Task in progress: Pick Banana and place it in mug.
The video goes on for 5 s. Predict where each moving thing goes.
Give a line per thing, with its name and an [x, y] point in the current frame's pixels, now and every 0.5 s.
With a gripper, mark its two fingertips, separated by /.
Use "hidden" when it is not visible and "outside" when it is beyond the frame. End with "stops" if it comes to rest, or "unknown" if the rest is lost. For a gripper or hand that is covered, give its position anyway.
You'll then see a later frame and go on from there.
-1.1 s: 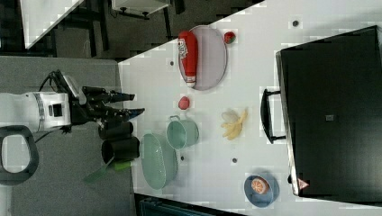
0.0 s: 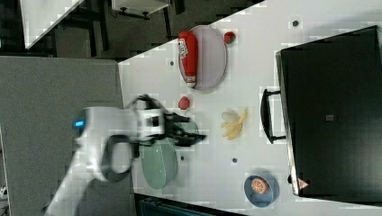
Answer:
peeled yellow toy banana: [234, 124] [234, 124] [234, 124] [234, 124] [211, 126] [187, 129] [158, 138] [147, 145] [164, 148] [174, 154] [181, 162]
robot gripper: [191, 119]/[207, 137] [218, 122]/[227, 130] [235, 124]/[240, 126] [238, 124]/[242, 125] [215, 127]/[219, 128] [191, 129]/[195, 131] [162, 137]/[166, 139] [149, 144]/[154, 147] [159, 146]/[167, 152] [160, 141]/[170, 151] [153, 128]/[166, 144]

